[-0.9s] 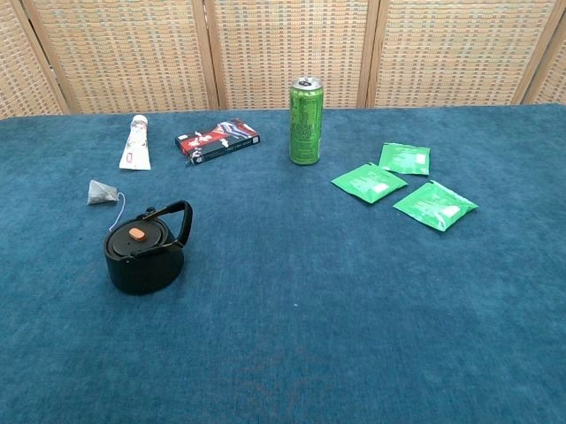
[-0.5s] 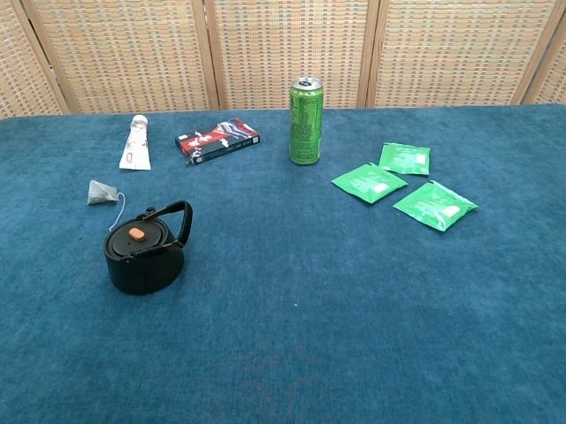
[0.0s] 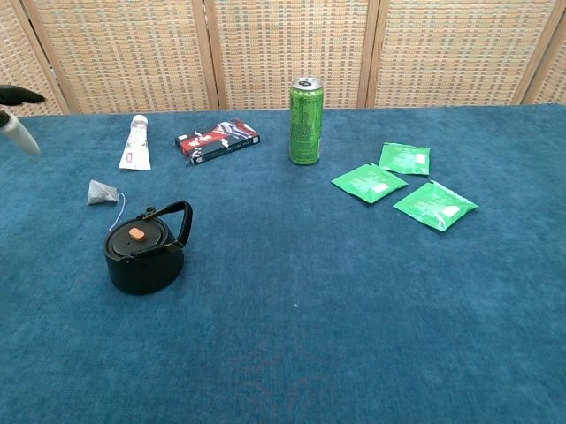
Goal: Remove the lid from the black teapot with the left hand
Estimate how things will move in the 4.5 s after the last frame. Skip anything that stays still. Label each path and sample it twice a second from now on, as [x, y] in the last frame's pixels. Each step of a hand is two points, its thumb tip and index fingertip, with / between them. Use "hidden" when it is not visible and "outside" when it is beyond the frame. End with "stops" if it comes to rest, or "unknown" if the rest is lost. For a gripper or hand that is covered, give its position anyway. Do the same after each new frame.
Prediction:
black teapot lid with orange knob: [137, 238] [137, 238] [137, 238] [137, 238] [137, 238] [134, 233] [115, 218] [55, 249] [51, 285] [48, 286]
left robot hand: [0, 187]/[37, 154] [54, 208]/[85, 181] [102, 225]/[125, 206] [126, 235]/[143, 222] [132, 240]/[146, 229] [131, 232]/[140, 225] [111, 215]/[121, 208] [51, 245]/[60, 238] [42, 236]/[88, 157] outside

